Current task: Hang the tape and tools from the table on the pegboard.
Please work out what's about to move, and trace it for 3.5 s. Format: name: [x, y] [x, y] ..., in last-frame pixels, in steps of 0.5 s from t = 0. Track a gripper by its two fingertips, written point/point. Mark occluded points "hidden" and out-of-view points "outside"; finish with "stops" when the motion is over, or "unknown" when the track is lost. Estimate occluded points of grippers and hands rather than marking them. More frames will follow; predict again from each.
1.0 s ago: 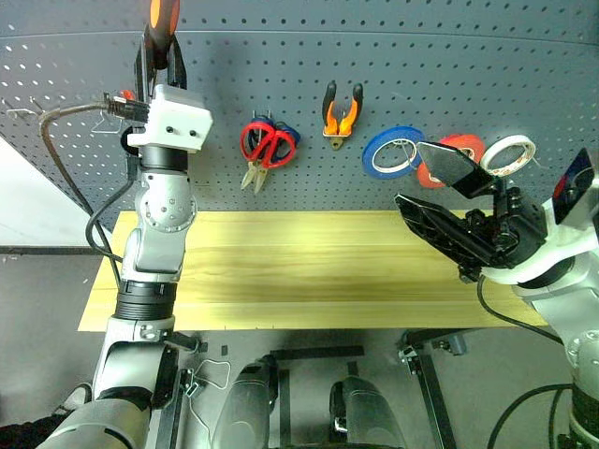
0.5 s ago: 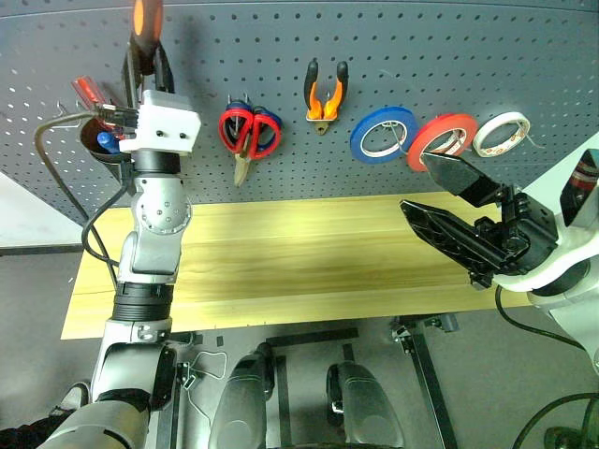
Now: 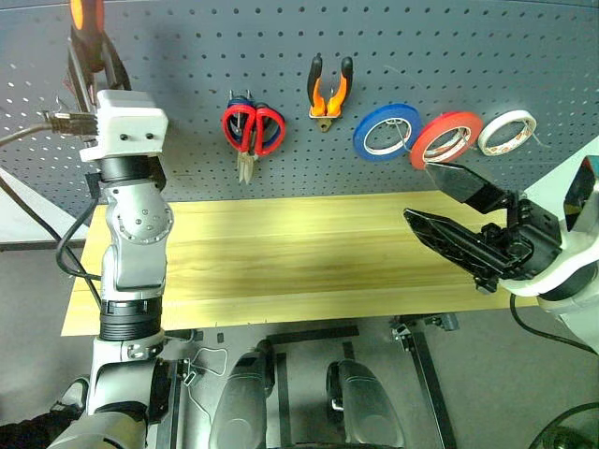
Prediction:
orange and black screwdriver: [93, 49] [85, 55] [66, 60] hidden [169, 148] [180, 168] [186, 175] [186, 179]
left gripper: [71, 38]/[103, 34] [63, 45]/[93, 41] [45, 55]/[73, 49] [0, 51]/[86, 17] [265, 12]/[347, 54] [267, 248]/[296, 268] [239, 294]/[266, 308] [243, 304]/[269, 318]
right gripper: [425, 164]/[404, 210] [433, 171]/[414, 217] [439, 176]/[422, 221] [433, 183]/[415, 227] [368, 187]/[348, 234] [389, 270]/[363, 298] [408, 292]/[378, 302] [420, 291]/[387, 299]

